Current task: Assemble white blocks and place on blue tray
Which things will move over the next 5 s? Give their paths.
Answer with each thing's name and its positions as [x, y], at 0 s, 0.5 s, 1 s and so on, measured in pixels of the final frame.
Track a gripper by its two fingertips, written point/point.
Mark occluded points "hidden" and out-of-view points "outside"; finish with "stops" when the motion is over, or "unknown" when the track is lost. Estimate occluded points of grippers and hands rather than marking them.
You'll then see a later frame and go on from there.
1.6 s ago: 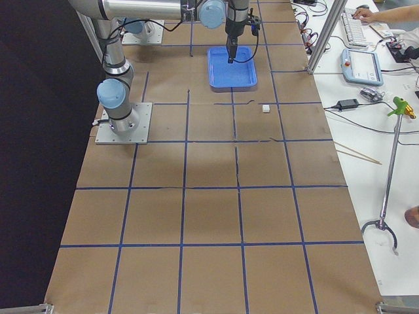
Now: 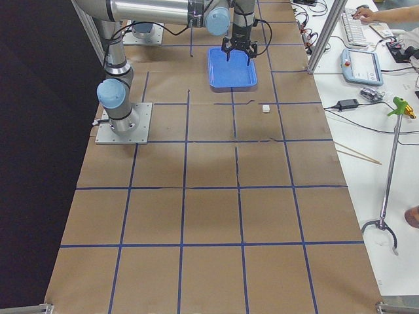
white block: hidden hidden hidden [238, 27] [239, 25] [238, 28] [238, 35] [234, 43] [228, 55] [224, 63] hidden
robot's left gripper: [236, 6]/[235, 14] [237, 17]/[236, 24] [237, 20]/[236, 27] [235, 23]/[234, 29] [235, 24]/[234, 29] [237, 23]/[236, 26] [238, 29]/[236, 32] [237, 41]/[231, 42] [230, 51]/[225, 51] [224, 65]/[219, 65] [224, 68]/[218, 68]
robot's right gripper: [229, 61]/[248, 65] [240, 68]/[260, 70] [257, 77]/[277, 78] [261, 91]/[279, 91] [258, 98]/[275, 98] [255, 105]/[271, 105] [255, 108]/[272, 107] [257, 110]/[273, 108] [257, 110]/[271, 109] [261, 110]/[268, 110] [264, 106]/[270, 105]

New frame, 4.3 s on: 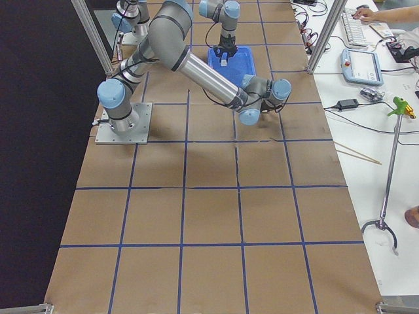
white block: [266, 109] [265, 103] [264, 97] [263, 92] [261, 91] [258, 92] [250, 92] [244, 84] [237, 77] [231, 73] [227, 73]
robot's left gripper: [226, 61]/[221, 61] [224, 67]/[218, 67] [226, 67]/[220, 67] [227, 65]/[222, 66] [230, 64]/[219, 65] [234, 58]/[219, 59] [233, 33]/[217, 36] [223, 8]/[209, 13] outside/[207, 7] outside/[207, 5] outside/[208, 1]
robot's right gripper: [261, 110]/[267, 110] [263, 108]/[269, 108] [261, 97]/[268, 97] [258, 92]/[264, 92] [256, 91]/[263, 91] [253, 92]/[259, 92] [245, 91]/[251, 91] [239, 81]/[245, 81] [233, 75]/[239, 75] [227, 74]/[233, 74] [224, 74]/[230, 74]

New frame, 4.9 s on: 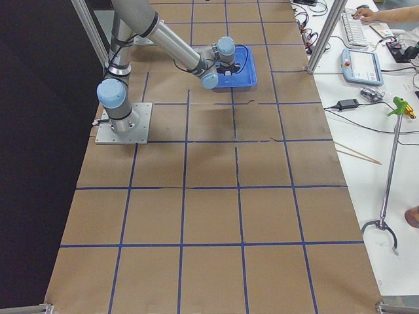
robot's left gripper: outside/[208, 2] outside outside outside stops

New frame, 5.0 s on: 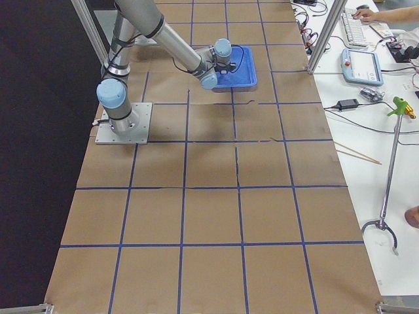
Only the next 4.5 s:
robot's right gripper: [220, 73]/[226, 72] [220, 73]/[226, 72] [220, 72]/[226, 72] [216, 70]/[229, 70] [218, 69]/[233, 68] [222, 62]/[238, 63] [225, 55]/[240, 61] [227, 53]/[236, 65] [226, 50]/[227, 63] [224, 47]/[225, 60]

